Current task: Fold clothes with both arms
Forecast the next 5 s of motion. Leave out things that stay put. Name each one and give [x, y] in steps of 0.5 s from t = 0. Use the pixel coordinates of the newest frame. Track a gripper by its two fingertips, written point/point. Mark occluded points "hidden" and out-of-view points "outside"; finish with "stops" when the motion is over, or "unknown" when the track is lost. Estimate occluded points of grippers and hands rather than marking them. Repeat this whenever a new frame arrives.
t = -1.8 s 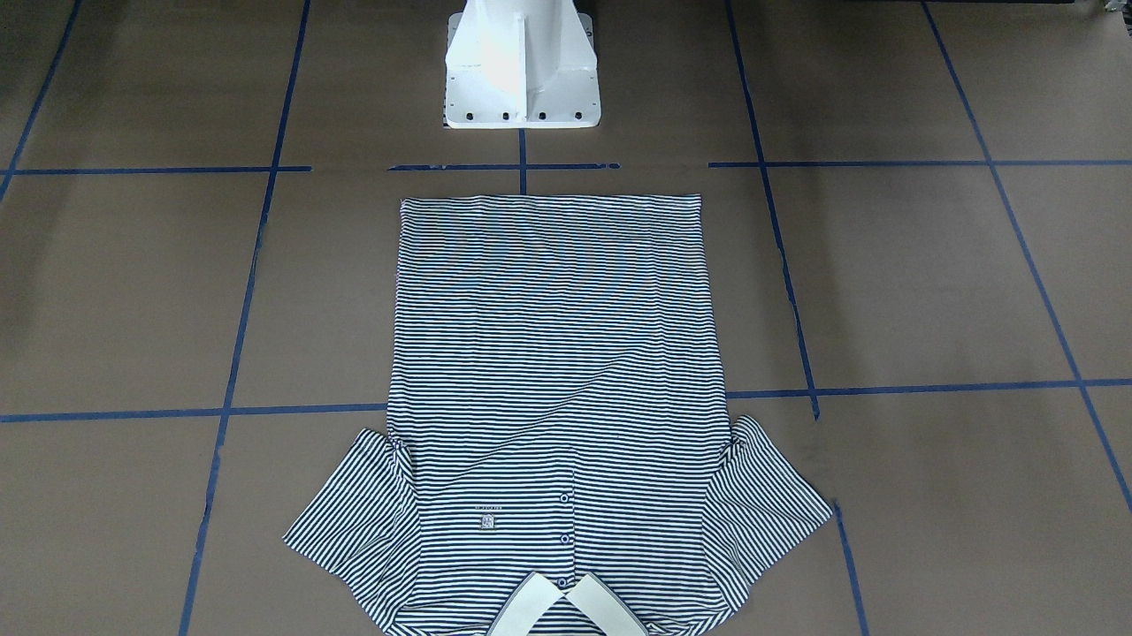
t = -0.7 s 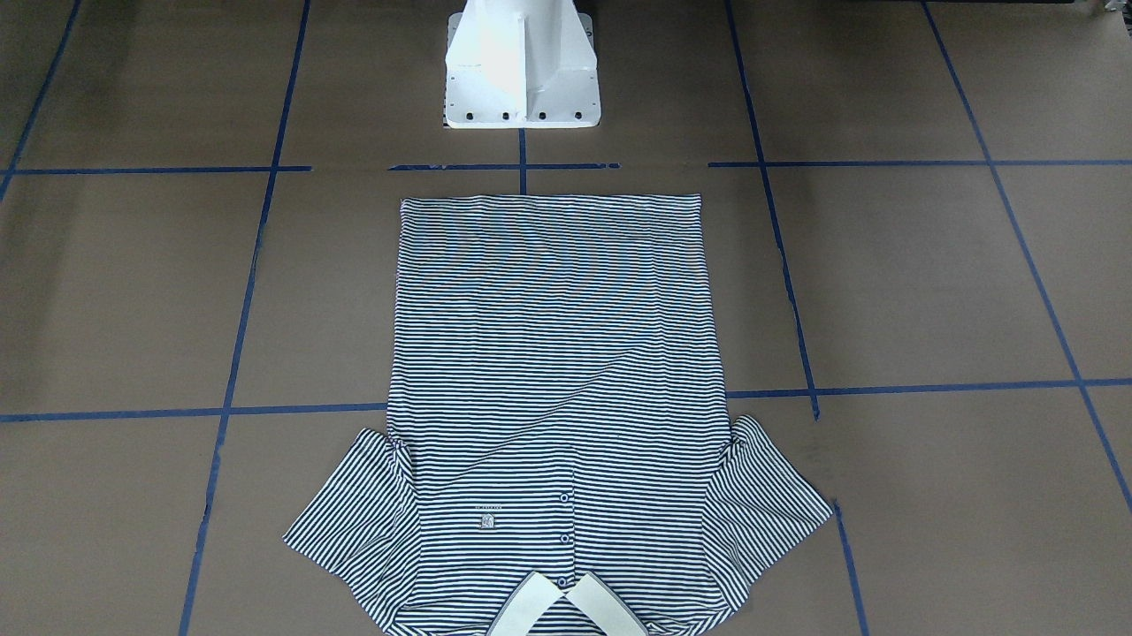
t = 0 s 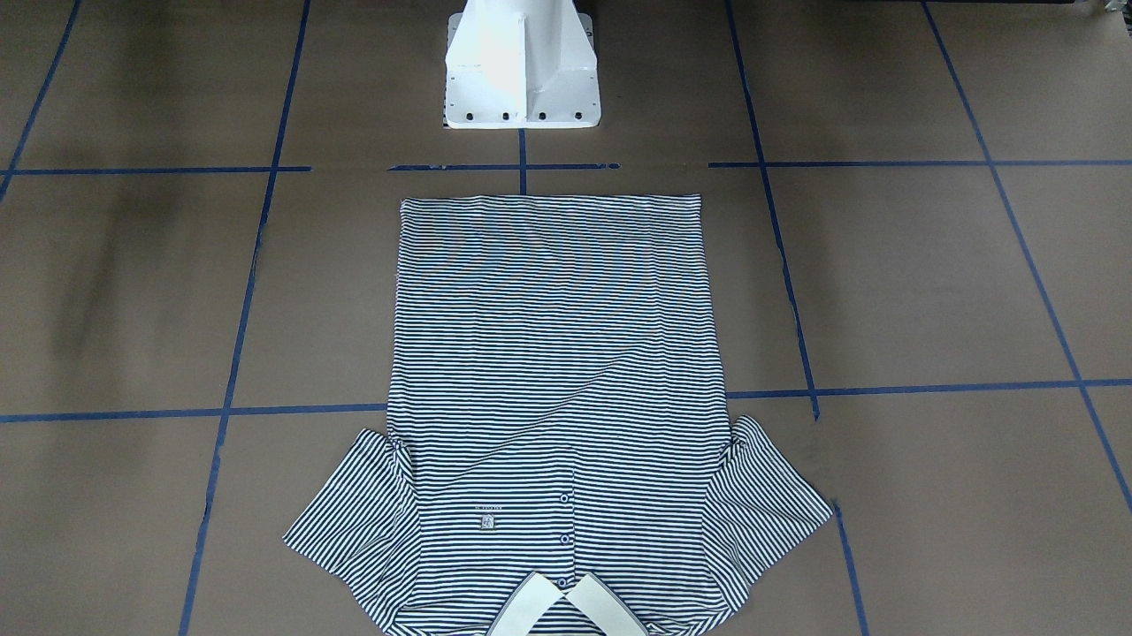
robot's right gripper: outside [186, 500]/[118, 499] [301, 537]/[248, 531] [307, 540]/[264, 534] [316, 538]/[277, 533] [308, 540]/[278, 535] [297, 541]/[296, 541] [324, 532]/[324, 532] [416, 513]/[415, 512] [461, 514]/[460, 513] [478, 510]/[476, 509]

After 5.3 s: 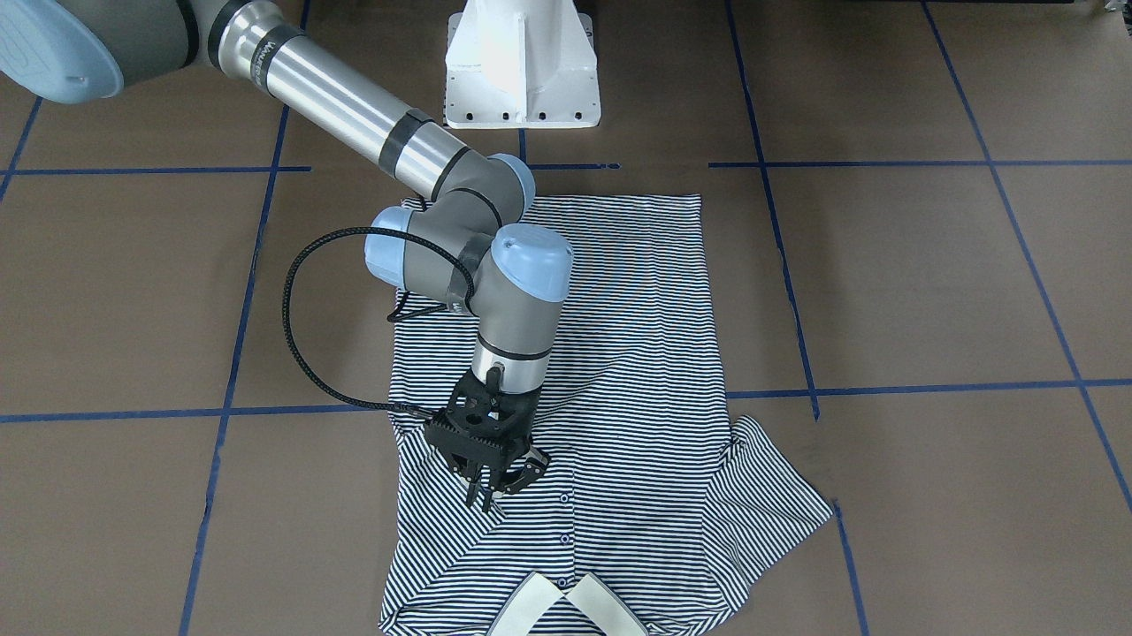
robot's left gripper: outside outside outside/[1126, 326] [1018, 435]/[940, 402] [900, 473]/[834, 465] [858, 502]/[814, 500] [846, 516]/[809, 516] [841, 514]/[806, 514] [835, 511]/[803, 511] [814, 512]/[813, 512] [782, 511]/[781, 511]
robot's right gripper: [489, 511]/[472, 504] [518, 512]/[450, 492] [407, 498]/[324, 488] [179, 478]/[83, 490] [17, 446]/outside [1, 443]/outside stops

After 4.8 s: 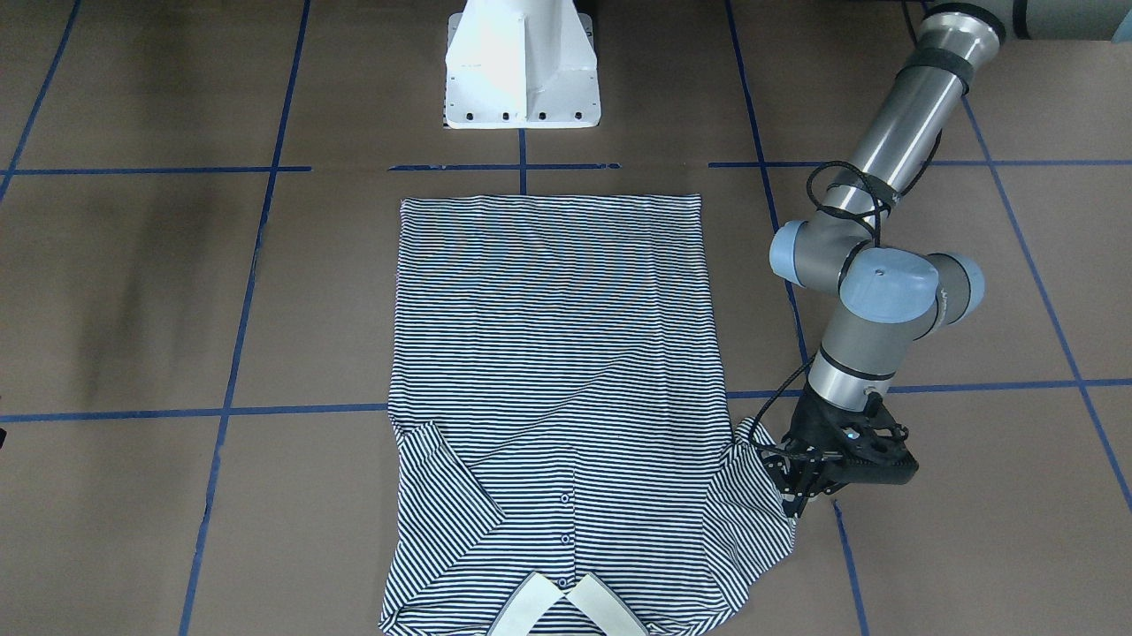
robot's left gripper: [797, 512]/[796, 512] [715, 502]/[714, 502] [645, 498]/[643, 499] [652, 478]/[598, 474] [681, 407]/[612, 389] [718, 331]/[654, 310] [729, 250]/[674, 234] [714, 222]/[682, 218] [706, 211]/[680, 208] stops
robot's right gripper: outside outside outside [14, 439]/outside [177, 369]/[101, 380] [323, 235]/[261, 235] [388, 173]/[335, 171] stops

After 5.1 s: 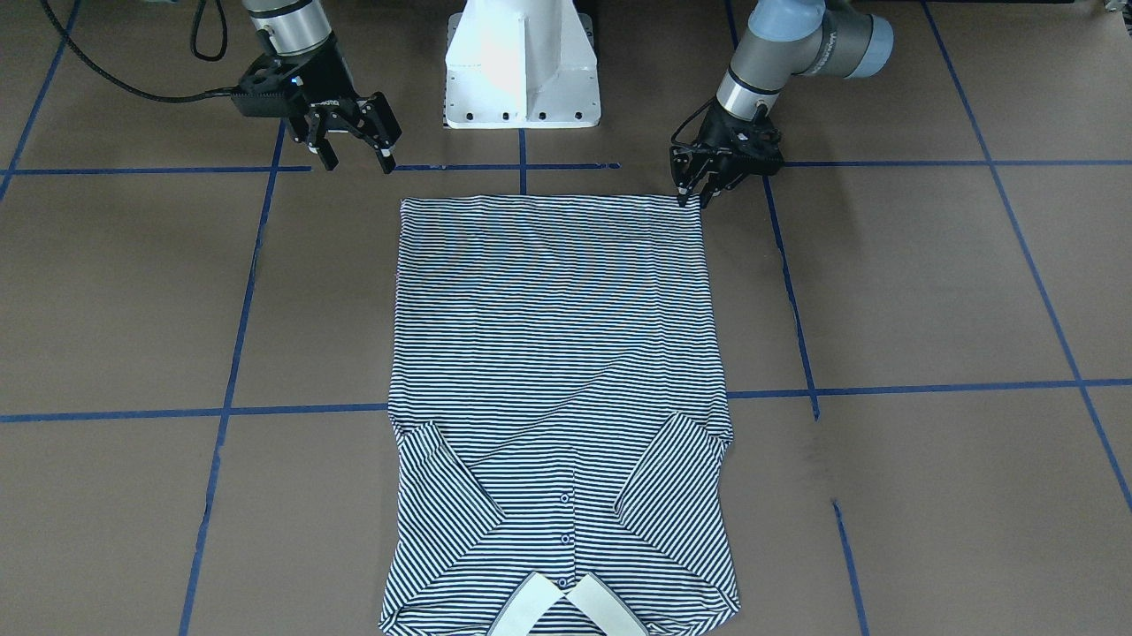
striped polo shirt: [561, 424] [561, 424] [561, 424] [561, 424] [561, 424] [561, 424] [561, 424] [559, 415] [549, 366] [538, 316] [529, 272]
robot's left gripper: [700, 207]/[679, 206] [696, 209]/[685, 208] [689, 207]/[688, 207] [679, 203]/[679, 203] [675, 201]/[674, 201] [674, 200]/[673, 200] [673, 199]/[672, 199] [671, 196]/[671, 196] [668, 173]/[667, 173] [684, 53]/[683, 53] [680, 87]/[679, 87]
robot's right gripper: [391, 172]/[338, 170] [391, 172]/[338, 170] [399, 180]/[355, 174] [421, 195]/[388, 187] [427, 207]/[394, 199] [425, 214]/[395, 205] [421, 215]/[397, 208] [411, 212]/[410, 212] [398, 170]/[397, 170] [342, 55]/[341, 55] [358, 101]/[357, 101]

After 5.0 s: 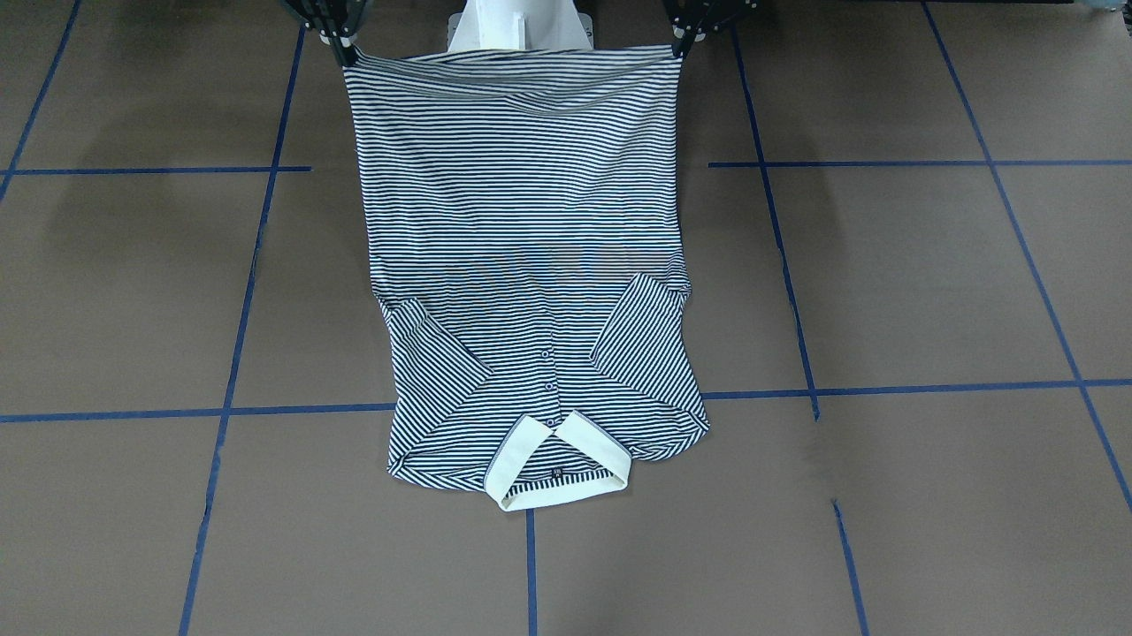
striped polo shirt: [529, 270] [533, 303] [537, 335] [541, 367] stops
robot's left gripper: [679, 80]/[678, 80] [708, 203]/[708, 202] [727, 317]/[726, 317] [716, 394]/[715, 394] [722, 406]/[721, 406] [735, 406]/[711, 403] [762, 378]/[698, 365] [758, 324]/[696, 308] [728, 299]/[671, 285] [699, 278]/[664, 272] [699, 265]/[668, 260]
robot's right gripper: [358, 95]/[357, 95] [350, 220]/[349, 220] [368, 366]/[367, 365] [375, 436]/[374, 436] [368, 444]/[366, 443] [385, 452]/[339, 436] [376, 426]/[310, 414] [355, 410]/[287, 402] [353, 399]/[285, 393] stops

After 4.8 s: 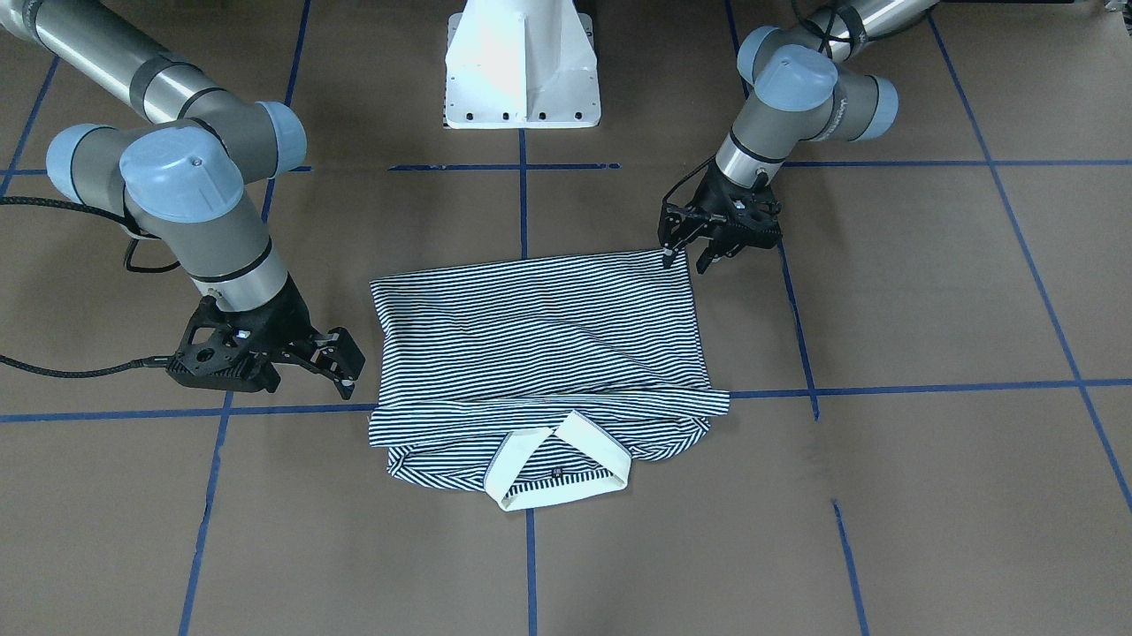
striped polo shirt: [543, 371] [543, 371] [543, 371] [543, 371] [543, 371] [549, 372] [584, 380] [620, 398] [656, 428] [685, 452] [685, 452]
robot's left gripper: [697, 272]/[666, 267] [694, 256]/[666, 251] [687, 254]/[664, 251] [687, 255]/[665, 252] [684, 256]/[665, 253] [677, 253]/[676, 253] [723, 282]/[722, 281] [812, 398]/[811, 398] [858, 536]/[856, 536] [901, 555]/[869, 550] [937, 541]/[861, 518]
robot's right gripper: [348, 395]/[279, 389] [342, 394]/[275, 387] [341, 394]/[273, 387] [340, 394]/[272, 387] [339, 394]/[272, 387] [340, 394]/[272, 387] [340, 394]/[272, 388] [340, 395]/[273, 388] [340, 396]/[273, 388] [373, 400]/[309, 388] [475, 449]/[426, 426]

